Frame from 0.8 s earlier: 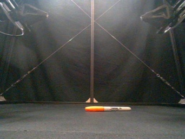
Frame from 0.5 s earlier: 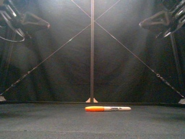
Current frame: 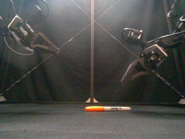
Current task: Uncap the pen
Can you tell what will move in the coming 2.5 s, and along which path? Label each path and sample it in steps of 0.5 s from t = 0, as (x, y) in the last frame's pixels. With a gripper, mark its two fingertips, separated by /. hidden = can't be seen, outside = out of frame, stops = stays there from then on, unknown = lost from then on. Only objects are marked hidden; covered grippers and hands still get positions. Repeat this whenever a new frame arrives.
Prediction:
orange-capped marker pen: (108, 109) (108, 109) (107, 108) (99, 93) (97, 88) (96, 86)
robot's left gripper: (53, 52)/(52, 50) (56, 57)/(52, 53) (62, 59)/(58, 54) (74, 74)/(72, 70) (77, 82)/(75, 79) (75, 82)/(74, 81)
robot's right gripper: (122, 78)/(119, 80) (120, 95)/(116, 95) (119, 99)/(117, 99) (110, 81)/(108, 82) (109, 78)/(107, 79) (112, 78)/(111, 79)

